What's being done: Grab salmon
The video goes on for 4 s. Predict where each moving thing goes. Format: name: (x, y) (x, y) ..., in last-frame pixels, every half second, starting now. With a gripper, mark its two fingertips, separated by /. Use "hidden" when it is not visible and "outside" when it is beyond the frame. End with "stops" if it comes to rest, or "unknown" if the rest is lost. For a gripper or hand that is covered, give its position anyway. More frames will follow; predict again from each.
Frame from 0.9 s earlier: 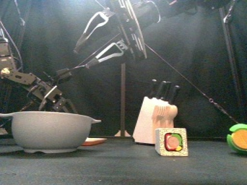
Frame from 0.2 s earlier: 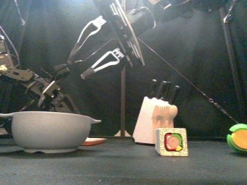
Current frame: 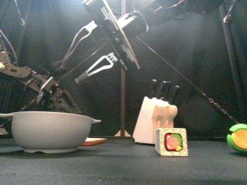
left gripper: (79, 115)/(81, 112) (73, 111)/(75, 108) (71, 109)/(74, 106) stops
right gripper: (62, 68)/(76, 81) (67, 80)/(83, 91) (63, 89)/(80, 98) (46, 103)/(66, 111) (42, 119)/(67, 126) (40, 129)/(66, 135) (40, 136)/(65, 141) (47, 137)/(59, 141) (56, 121)/(68, 124)

